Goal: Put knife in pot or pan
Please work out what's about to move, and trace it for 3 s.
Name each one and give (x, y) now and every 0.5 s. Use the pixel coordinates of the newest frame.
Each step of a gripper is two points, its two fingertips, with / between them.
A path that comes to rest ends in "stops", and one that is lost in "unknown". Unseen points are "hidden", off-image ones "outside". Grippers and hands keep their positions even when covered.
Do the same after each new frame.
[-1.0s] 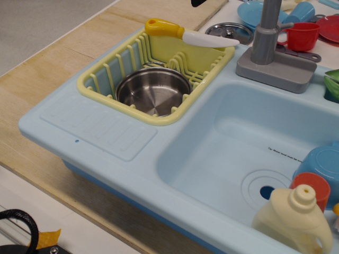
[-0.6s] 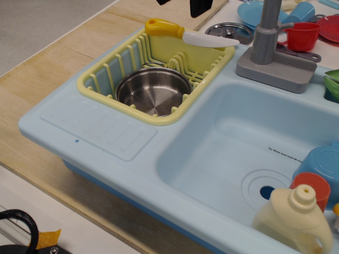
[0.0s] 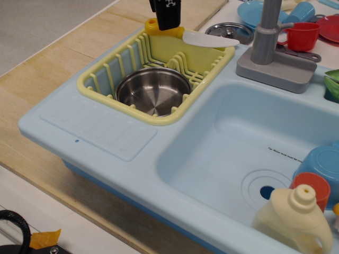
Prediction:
yellow-handled toy knife: (191, 35) (191, 35) (191, 35) (189, 32) (188, 31) (181, 47) (173, 64)
black robot gripper: (169, 29)/(158, 12) (171, 33)/(161, 15) (171, 41)/(163, 23) (169, 42)/(164, 29) (167, 44)/(164, 34) (162, 63)/(159, 53) (157, 83)/(154, 71)

